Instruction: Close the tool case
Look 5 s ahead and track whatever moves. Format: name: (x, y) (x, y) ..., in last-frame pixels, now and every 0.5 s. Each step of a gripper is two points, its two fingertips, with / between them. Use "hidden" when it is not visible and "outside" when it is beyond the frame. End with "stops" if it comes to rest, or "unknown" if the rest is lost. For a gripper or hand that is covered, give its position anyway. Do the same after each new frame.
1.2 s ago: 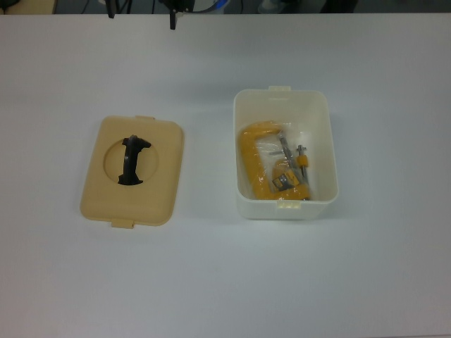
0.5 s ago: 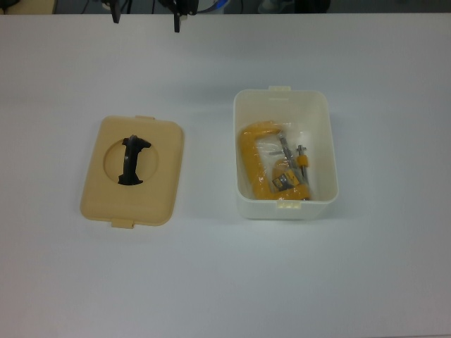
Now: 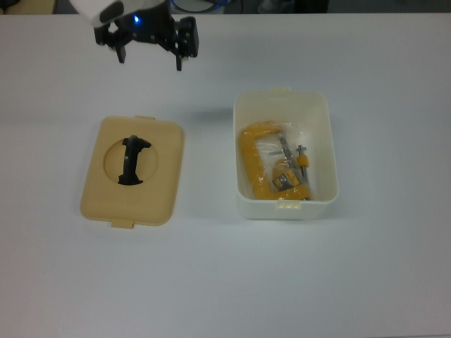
tan lid with black handle: (133, 170) (133, 170) (133, 170) (133, 170) (133, 170) (133, 170) (133, 170) (133, 171) (131, 172) (125, 155) (163, 144)
gripper: (125, 60)/(177, 67) (124, 109)/(172, 116) (115, 137)/(160, 145) (112, 141)/(155, 149) (100, 139)/(141, 148) (109, 142)/(141, 149) (112, 145)/(140, 151) (127, 150)/(139, 152) (130, 151)/(135, 152) (123, 134)/(128, 136) (138, 104)/(144, 105)

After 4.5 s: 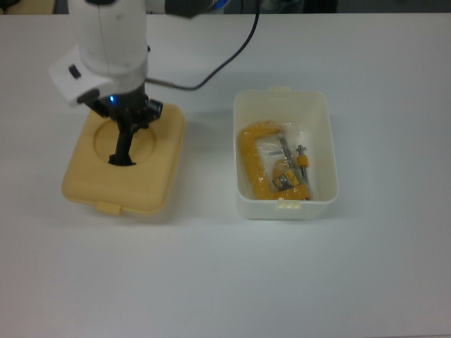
tan lid with black handle: (125, 154) (166, 143) (214, 135) (261, 132) (280, 134) stops
gripper: (123, 129)/(129, 131) (142, 104)/(147, 105) (215, 105)/(221, 105) (264, 101)/(270, 101) (282, 106)/(288, 106) (268, 107)/(300, 108) (250, 97)/(300, 99) (197, 73)/(249, 76) (142, 58)/(196, 65) (131, 54)/(186, 62) (128, 54)/(182, 62)

